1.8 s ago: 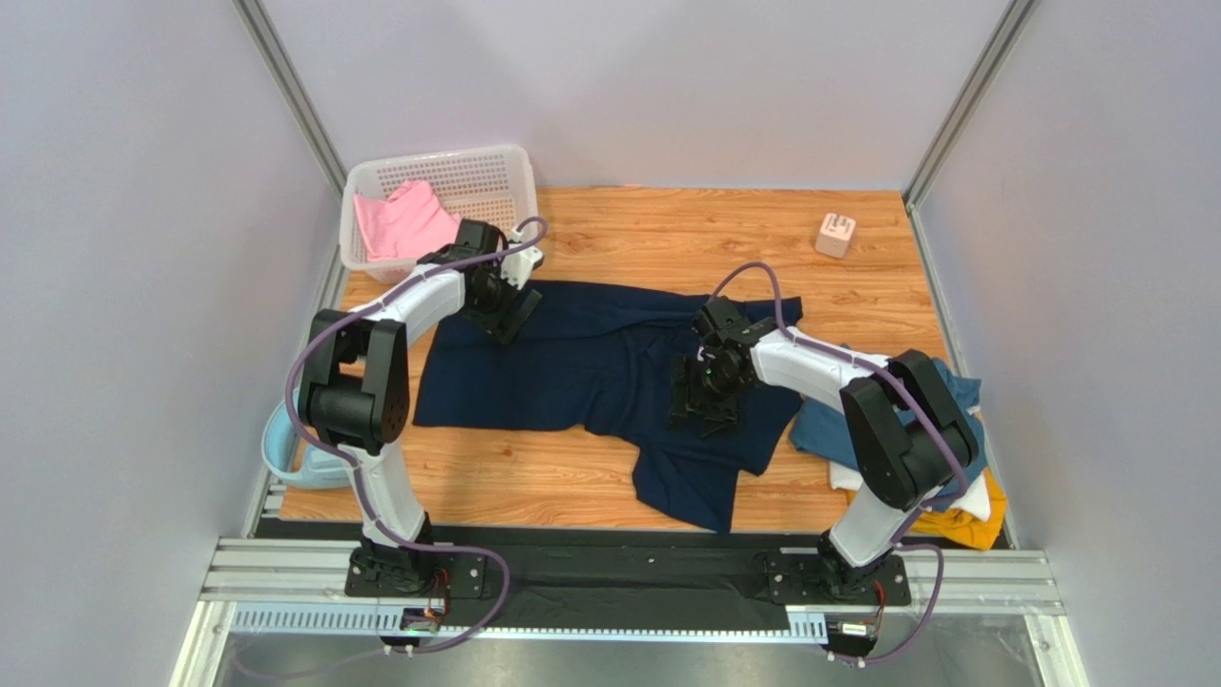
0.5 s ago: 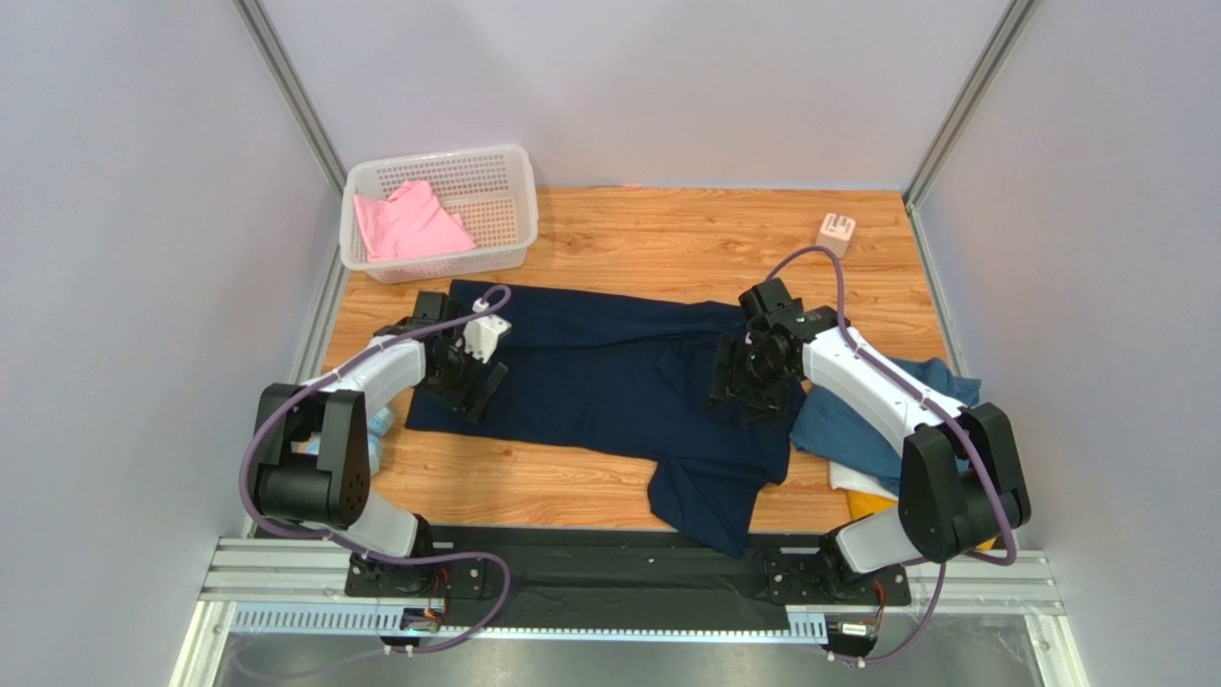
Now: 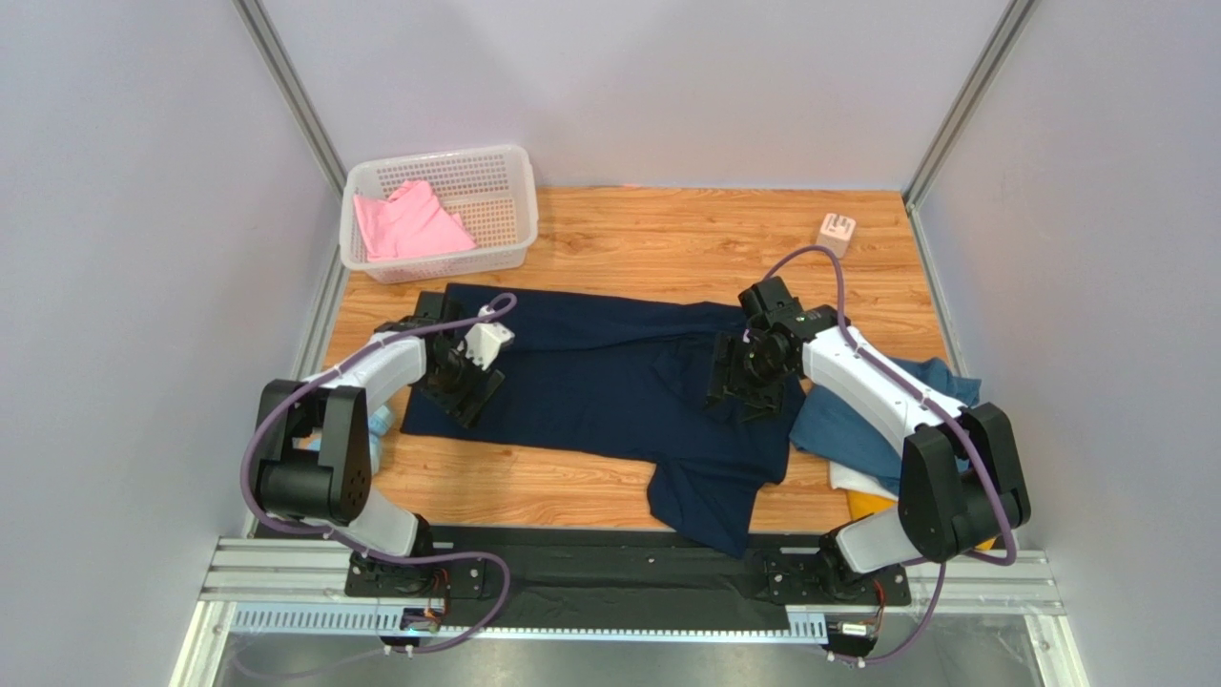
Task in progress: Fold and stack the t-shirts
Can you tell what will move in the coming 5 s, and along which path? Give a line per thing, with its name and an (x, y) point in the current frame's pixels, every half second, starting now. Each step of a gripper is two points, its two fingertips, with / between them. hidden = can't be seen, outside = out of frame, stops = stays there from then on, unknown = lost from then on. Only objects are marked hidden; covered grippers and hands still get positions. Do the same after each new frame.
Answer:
robot's left gripper: (446, 401)/(475, 425) (433, 438)/(459, 465) (455, 332)/(484, 354) (455, 347)/(484, 365) stops
robot's right gripper: (706, 407)/(741, 417) (704, 401)/(739, 412) (705, 422)/(740, 433) (701, 420)/(734, 431) (696, 410)/(728, 421) (695, 400)/(726, 411) (692, 405)/(721, 417) (695, 407)/(710, 414) (702, 411)/(702, 411) (715, 432)/(715, 432) (728, 435)/(728, 435)

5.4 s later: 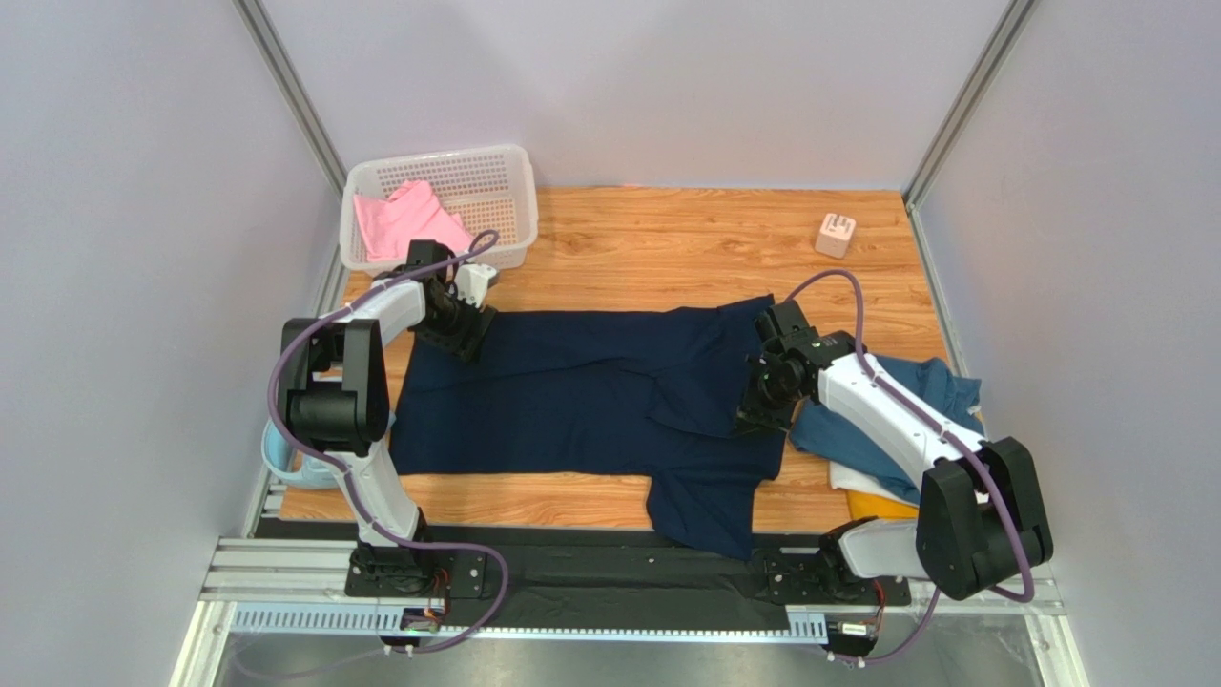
navy t-shirt: (610, 406) (609, 410) (607, 416) (608, 418) (609, 418) (619, 405) (632, 389) (632, 389) (627, 385) (620, 379) (618, 376)
robot's left gripper: (451, 347)/(479, 361) (452, 348)/(479, 362) (454, 349)/(481, 363) (453, 356)/(480, 369) (452, 357)/(479, 371) (439, 344)/(467, 358) (436, 297)/(464, 309) (475, 337)/(502, 354) (467, 352)/(494, 365) (457, 334)/(484, 346) (432, 306)/(473, 329)
robot's right gripper: (736, 432)/(736, 432) (751, 429)/(752, 429) (739, 447)/(769, 458) (706, 334)/(732, 344) (719, 346)/(743, 357) (732, 324)/(752, 336) (740, 301)/(760, 315) (733, 302)/(754, 316) (731, 309)/(752, 322) (727, 300)/(748, 313) (725, 285)/(751, 299)

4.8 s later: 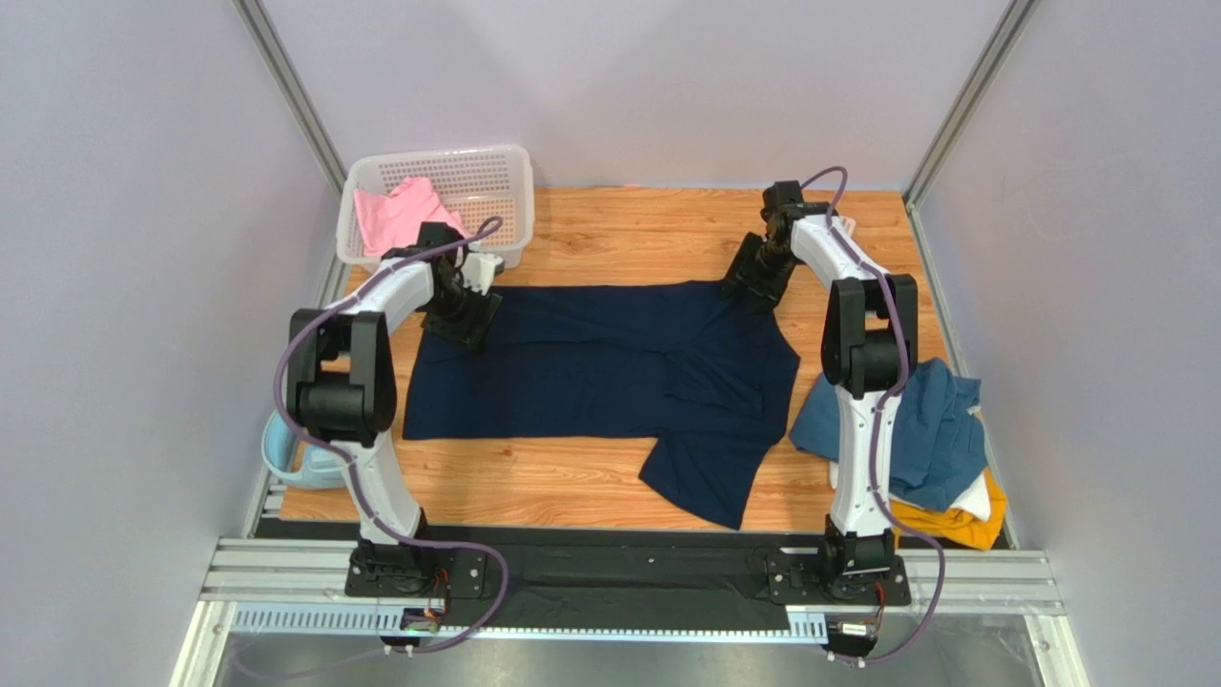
robot's left gripper: (453, 340)/(482, 353) (432, 364)/(469, 388) (432, 413)/(466, 435) (429, 396)/(464, 416) (430, 388)/(465, 407) (437, 411)/(463, 427) (447, 417)/(451, 419) (447, 411)/(447, 411) (434, 418)/(434, 418) (434, 376)/(434, 376) (436, 319)/(441, 324)
robot's right gripper: (725, 297)/(749, 311) (696, 357)/(725, 364) (707, 486)/(739, 492) (714, 506)/(746, 513) (716, 512)/(748, 519) (716, 515)/(743, 521) (723, 516)/(723, 516) (732, 495)/(732, 495) (751, 512)/(751, 512) (748, 450)/(748, 450) (743, 343)/(743, 343)

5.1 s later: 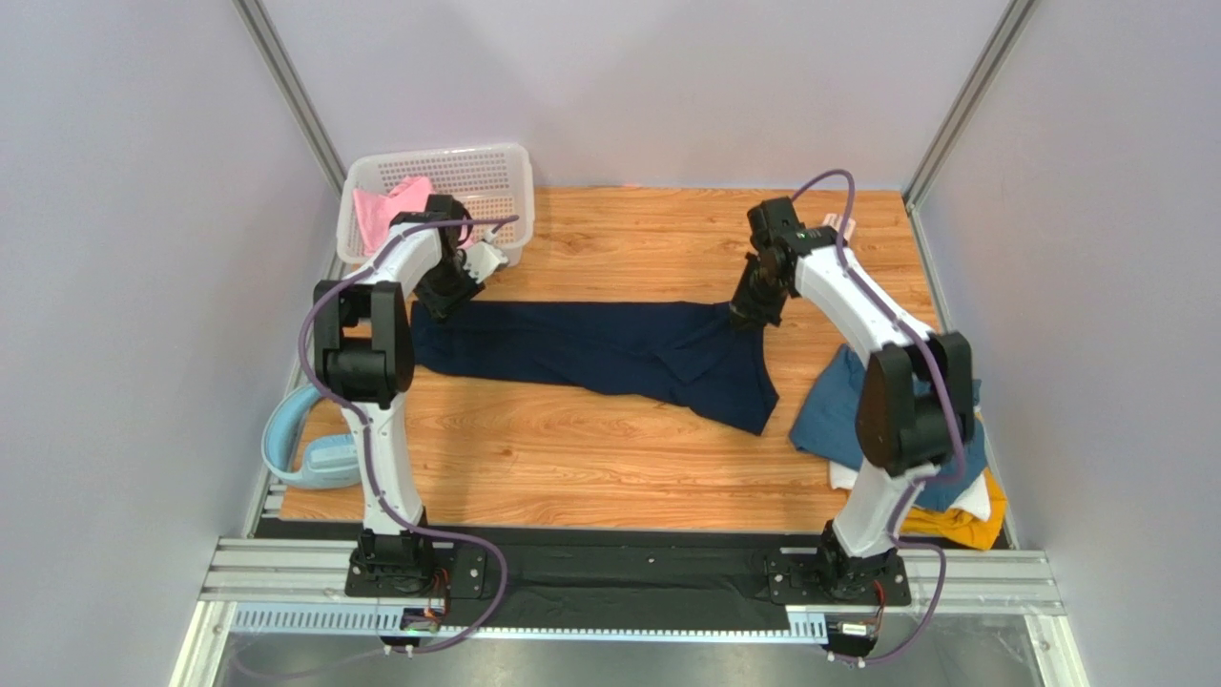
robot's left gripper: (431, 313)/(442, 326) (409, 286)/(442, 326) (468, 337)/(496, 375) (500, 306)/(528, 343) (548, 323)/(567, 366) (552, 333)/(571, 376) (544, 335)/(563, 378) (481, 292)/(510, 333) (449, 323)/(479, 361) (476, 312)/(502, 350) (492, 365)/(514, 406)
robot's right gripper: (735, 327)/(737, 328) (710, 276)/(744, 290) (674, 381)/(705, 386) (674, 386)/(699, 390) (675, 363)/(700, 368) (672, 324)/(695, 330) (680, 296)/(707, 305) (691, 381)/(716, 390) (703, 381)/(724, 391) (723, 359)/(743, 370) (707, 288)/(725, 298)

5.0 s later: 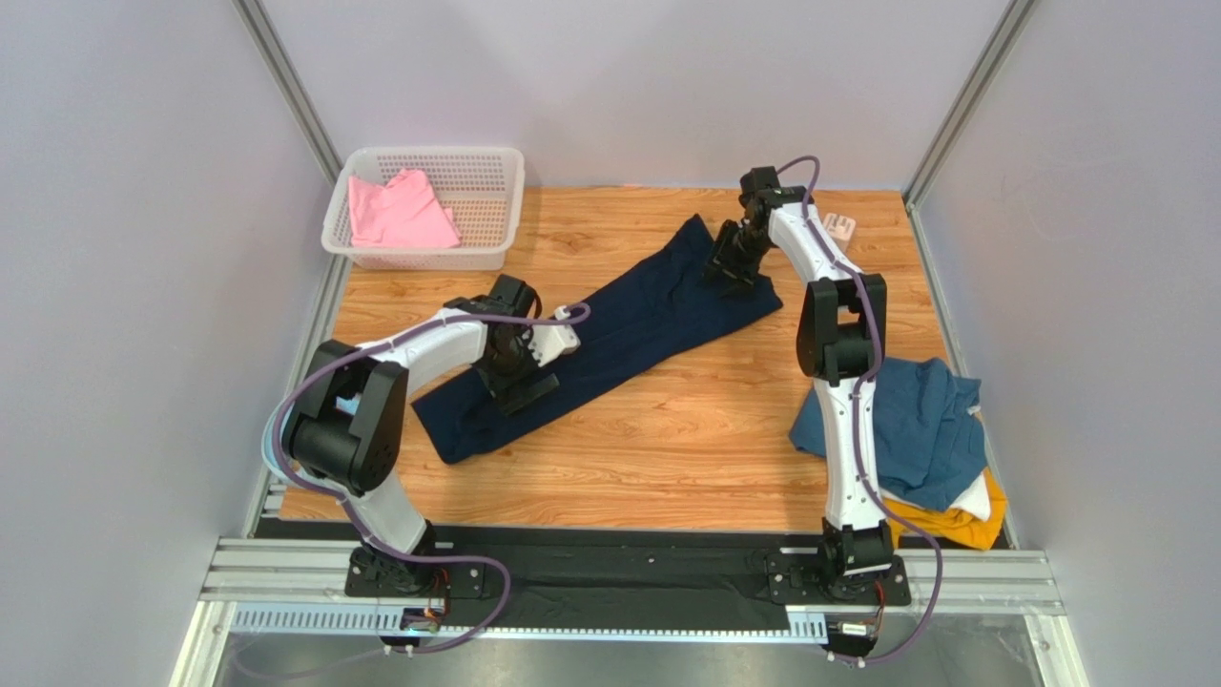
robot's left gripper: (494, 370)/(516, 411) (566, 403)/(580, 446) (529, 374)/(552, 411) (483, 421)/(508, 456) (474, 425)/(498, 464) (504, 391)/(525, 429) (566, 430)/(573, 477) (557, 433)/(572, 474) (528, 432)/(551, 467) (459, 428)/(484, 465) (515, 368)/(536, 409)
robot's right gripper: (706, 285)/(723, 295) (690, 255)/(702, 267) (684, 246)/(698, 259) (631, 264)/(650, 272) (618, 316)/(636, 323) (648, 331)/(666, 340) (654, 342)/(673, 351) stops

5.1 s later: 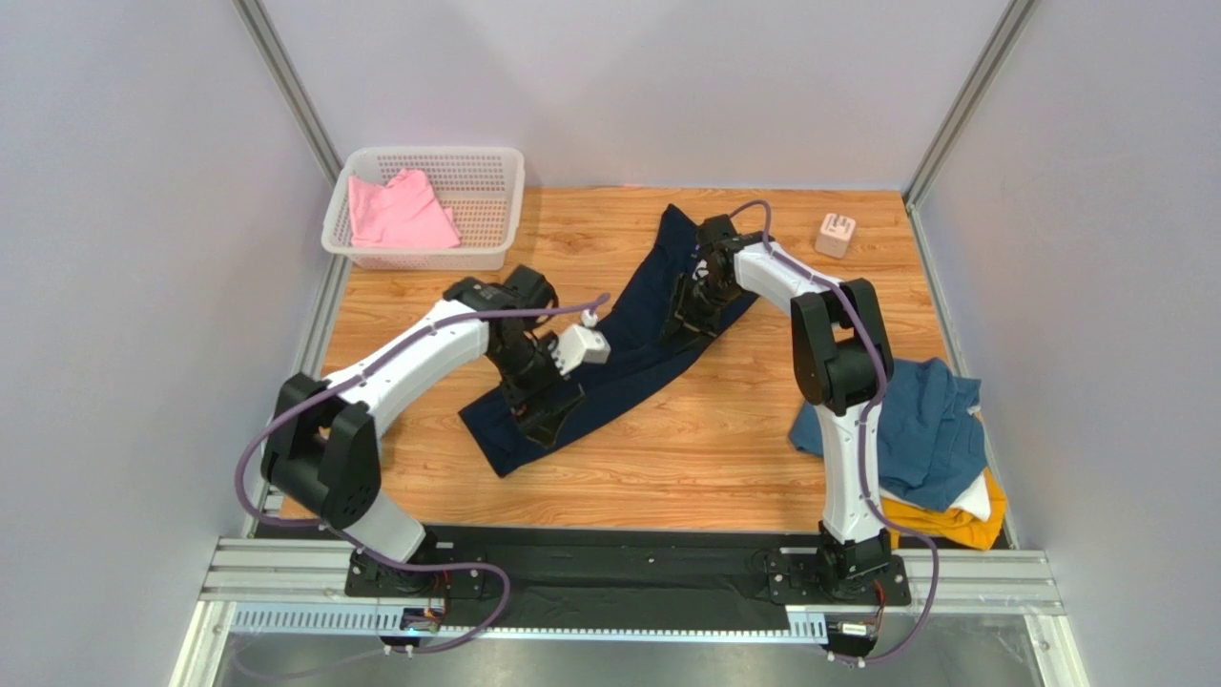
navy t-shirt: (618, 345) (618, 346) (617, 349) (626, 345) (631, 342) (628, 336) (642, 338) (656, 351) stops
robot's left gripper: (534, 405)/(551, 444) (515, 451)/(534, 485) (483, 460)/(499, 498) (533, 359)/(550, 400) (526, 405)/(545, 439) (520, 422)/(540, 455) (554, 447)/(570, 481) (603, 479)/(615, 506) (580, 319)/(595, 363) (513, 389)/(540, 432) (537, 442)/(559, 479)
robot's right gripper: (662, 342)/(678, 350) (662, 342)/(679, 351) (664, 342)/(680, 350) (665, 316)/(684, 328) (705, 262)/(721, 277) (695, 254)/(707, 270) (710, 228)/(717, 245) (704, 220)/(711, 238) (687, 193)/(701, 213) (647, 429)/(675, 439) (669, 484)/(695, 498)

